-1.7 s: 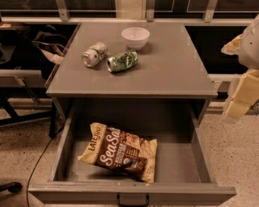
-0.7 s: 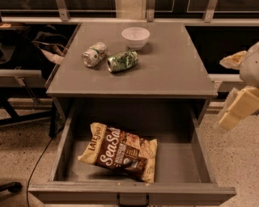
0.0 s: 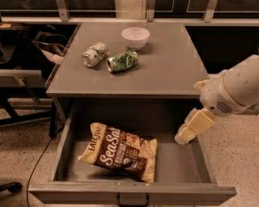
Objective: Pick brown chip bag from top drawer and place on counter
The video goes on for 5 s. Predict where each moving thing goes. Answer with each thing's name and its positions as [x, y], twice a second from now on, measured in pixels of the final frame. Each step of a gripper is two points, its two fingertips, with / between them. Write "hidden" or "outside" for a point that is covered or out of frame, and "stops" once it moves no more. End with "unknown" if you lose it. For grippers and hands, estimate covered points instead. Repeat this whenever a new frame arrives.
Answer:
robot gripper: [179, 141]/[195, 85] [177, 144]/[192, 89] [171, 150]/[185, 98] [162, 156]/[175, 110] [155, 159]/[168, 117] [150, 161]/[161, 119] [142, 164]/[154, 122] [137, 167]/[150, 123] [138, 167]/[151, 124] [133, 167]/[146, 126] [127, 168]/[140, 127]

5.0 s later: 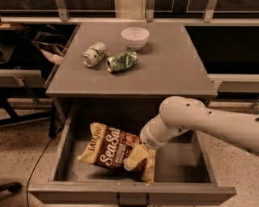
brown chip bag: [121, 152] [121, 152] [121, 152] [121, 151] [121, 152] [122, 147] [123, 140] [123, 131] [122, 121] [123, 110] [126, 97]
robot gripper: [127, 168]/[140, 127] [126, 166]/[138, 130] [125, 165]/[137, 132] [127, 160]/[133, 144] [126, 160]/[132, 146] [129, 154]/[134, 140] [132, 147]/[138, 134] [134, 140]/[140, 125] [133, 130]/[140, 116] [134, 120]/[141, 106] [138, 109]/[146, 95]

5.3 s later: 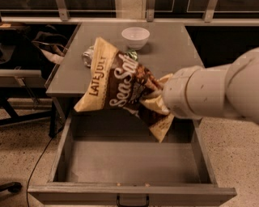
brown chip bag: [127, 89] [132, 63] [133, 51] [134, 49] [140, 45] [145, 42] [151, 42] [154, 41] [157, 42] [160, 42] [164, 44]
robot gripper: [140, 101]/[149, 88] [145, 76]/[154, 63] [145, 65]/[154, 52] [147, 63]/[155, 50] [151, 58]/[159, 46] [156, 55]/[163, 43] [161, 54]/[168, 43] [163, 54]/[170, 42] [165, 53]/[171, 42] [166, 52]/[172, 41] [170, 54]/[176, 43]

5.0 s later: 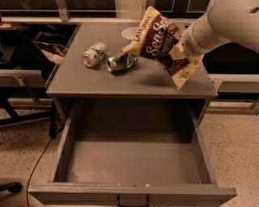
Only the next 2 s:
brown chip bag: [164, 44] [167, 50] [170, 52] [171, 53] [174, 57]
robot gripper: [170, 54]/[176, 43] [172, 58]/[179, 48] [174, 60]/[180, 49] [173, 61]/[182, 47] [171, 64]/[186, 39]

